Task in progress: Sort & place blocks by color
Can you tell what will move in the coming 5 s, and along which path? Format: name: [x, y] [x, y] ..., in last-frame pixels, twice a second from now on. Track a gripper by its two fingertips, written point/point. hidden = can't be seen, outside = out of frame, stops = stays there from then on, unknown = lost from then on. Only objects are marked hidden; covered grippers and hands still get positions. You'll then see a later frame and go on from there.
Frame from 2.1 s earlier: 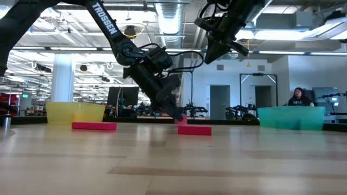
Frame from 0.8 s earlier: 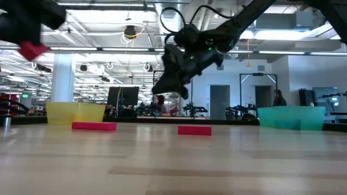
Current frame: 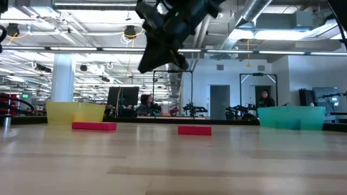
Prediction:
red rectangular block: [195, 131] [195, 131] [195, 131] [195, 131] [190, 124] [167, 92] [154, 73] [142, 53] [137, 48] [135, 48] [134, 49]
robot's left gripper: outside outside outside [3, 63]/outside [46, 60]/[44, 45] [65, 64]/[70, 53] [96, 50]/[100, 29] [113, 63]/[120, 41] [128, 61]/[134, 38] [135, 65]/[140, 46] [140, 51]/[140, 49]
robot's right gripper: [137, 70]/[139, 72] [178, 100]/[181, 101] [193, 105]/[201, 108] [199, 119]/[203, 120] [202, 145]/[205, 142] [162, 91]/[169, 92] [144, 58]/[150, 59] [137, 52]/[144, 54] [135, 50]/[143, 52] [133, 50]/[140, 52] [131, 47]/[139, 50]

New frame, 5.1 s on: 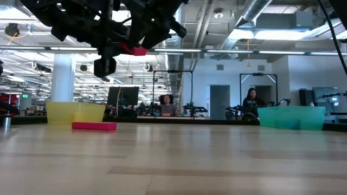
red rectangular block: [133, 49] [86, 45] [5, 50] hidden hidden hidden hidden hidden hidden hidden hidden
long red block: [94, 126] [94, 126] [94, 126] [94, 126] [102, 104] [109, 81] [116, 54] [121, 13] [120, 4] [111, 23] hidden
robot's left gripper: [138, 52]/[138, 50] [92, 51]/[92, 48] [0, 57]/outside outside outside outside [71, 26]/[70, 16] [102, 13]/outside [117, 13]/outside [110, 18]/[110, 15] outside
robot's right gripper: [130, 47]/[139, 50] [117, 53]/[133, 62] [109, 68]/[125, 75] [102, 124]/[119, 124] [102, 128]/[117, 129] [109, 128]/[115, 128] [129, 54]/[135, 54] [130, 9]/[137, 12] [132, 11]/[138, 11] [129, 19]/[137, 21] [126, 26]/[135, 30]

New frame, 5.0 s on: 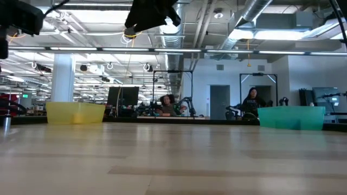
robot's left gripper: outside outside outside [83, 10]/outside [144, 21]/[145, 20] [151, 12]/[151, 12] [150, 8]/[150, 8] [138, 16]/[138, 16] [118, 20]/[118, 20] [114, 22]/[114, 22] [104, 6]/[104, 6]
robot's right gripper: [126, 26]/[135, 30] [131, 32]/[138, 35] [132, 31]/[139, 37] outside outside outside outside outside [228, 1]/[228, 1] [227, 18]/[227, 18] outside

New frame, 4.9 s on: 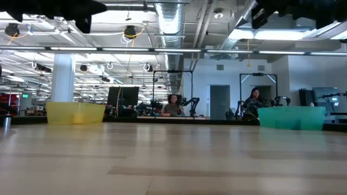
robot's left gripper: [107, 10]/[107, 10] [101, 12]/[101, 12] [92, 22]/[92, 22] [89, 42]/[89, 42] [91, 43]/[91, 43] [94, 49]/[94, 49] [96, 54]/[96, 54] stops
robot's right gripper: outside outside [281, 10]/[281, 10] [276, 25]/[275, 26] [275, 33]/[274, 33] [276, 56]/[275, 57] stops

